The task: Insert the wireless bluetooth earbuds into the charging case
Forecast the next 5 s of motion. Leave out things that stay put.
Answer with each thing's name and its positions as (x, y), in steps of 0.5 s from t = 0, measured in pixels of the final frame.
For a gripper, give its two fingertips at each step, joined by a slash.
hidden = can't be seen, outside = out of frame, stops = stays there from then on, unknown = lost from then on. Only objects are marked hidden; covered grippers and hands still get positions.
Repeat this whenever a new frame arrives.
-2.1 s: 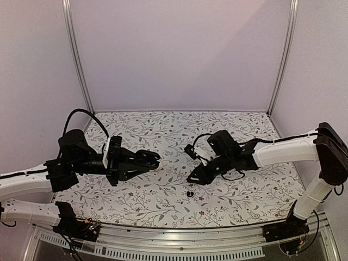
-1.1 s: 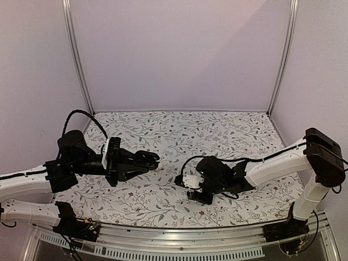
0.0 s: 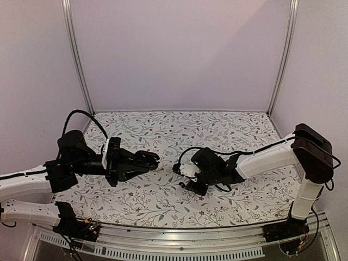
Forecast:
black earbud: (182, 184) (179, 184) (179, 184) (179, 184) (178, 186) (186, 181) (189, 140) (198, 149) (198, 171) hidden hidden
black charging case: (147, 160) (147, 160) (147, 160) (147, 160) (147, 160) (147, 160) (148, 156) (149, 148) (148, 147) (146, 146) (145, 146)
robot's left gripper: (148, 162)/(148, 169) (148, 161)/(147, 169) (148, 162)/(147, 169) (148, 162)/(147, 169) (148, 162)/(147, 169) (148, 162)/(147, 169) (148, 157)/(149, 163) (151, 149)/(152, 156) (147, 147)/(149, 154) stops
robot's right gripper: (186, 188)/(190, 179) (184, 176)/(188, 171) (181, 182)/(184, 178) (178, 186)/(181, 182) (177, 185)/(178, 185) (188, 183)/(188, 183) (191, 134)/(191, 134) (199, 137)/(200, 137) (193, 166)/(193, 166) (190, 167)/(191, 167) (189, 172)/(193, 175)

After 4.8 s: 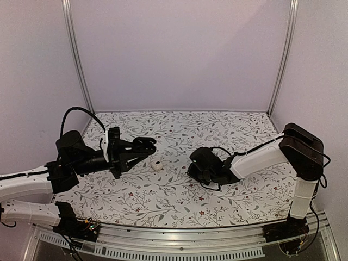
black earbud: hidden hidden (191, 171) (191, 171) (187, 171) (183, 172) (179, 172) (179, 172) (178, 174) (174, 178) (172, 181)
robot's right gripper: (190, 170)/(193, 172) (186, 173)/(191, 176) (190, 167)/(197, 170) (193, 169)/(200, 171) (190, 170)/(194, 171) (175, 169)/(180, 170) (181, 156)/(190, 156) (176, 164)/(184, 165) (174, 172)/(181, 173) (171, 180)/(178, 181) (168, 176)/(174, 172)

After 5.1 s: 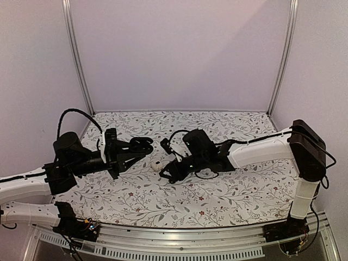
black earbud: (172, 181) (170, 182) (170, 182) (173, 179) (177, 176) (176, 168) (173, 155) (161, 163) hidden hidden hidden
black charging case: (141, 146) (141, 145) (141, 145) (141, 145) (141, 145) (143, 153) (146, 165) (149, 169) stops
robot's left gripper: (143, 147)/(144, 153) (142, 146)/(144, 152) (142, 146)/(143, 152) (142, 146)/(143, 152) (142, 146)/(143, 152) (144, 155)/(145, 161) (148, 169)/(147, 176) stops
robot's right gripper: (161, 174)/(167, 170) (166, 186)/(171, 181) (167, 184)/(172, 179) (171, 179)/(174, 176) (175, 176)/(175, 176) (184, 152)/(184, 152) (183, 146)/(183, 145) (164, 168)/(164, 168) (156, 171)/(156, 171) (155, 171)/(155, 170) (153, 173)/(153, 170)

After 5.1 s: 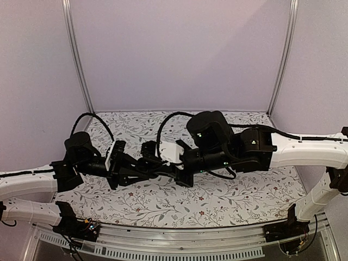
black charging case: (148, 168) (147, 166) (147, 165) (147, 165) (146, 167) (157, 159) (170, 150) (182, 144) (188, 157) (184, 159) (182, 160)
robot's left gripper: (150, 170)/(148, 176) (149, 167)/(148, 174) (149, 166)/(148, 173) (148, 166)/(147, 173) (148, 165)/(147, 171) (148, 165)/(147, 171) (156, 152)/(156, 157) (184, 145)/(186, 147) (188, 160)/(190, 161) (181, 160)/(186, 160) (165, 143)/(180, 146)
robot's right gripper: (153, 174)/(153, 170) (153, 173)/(154, 166) (157, 173)/(160, 146) (154, 176)/(157, 148) (154, 183)/(153, 161) (155, 179)/(154, 162) (171, 167)/(174, 151) (194, 154)/(200, 140) (198, 156)/(205, 141) (198, 156)/(205, 140) (198, 153)/(208, 136)

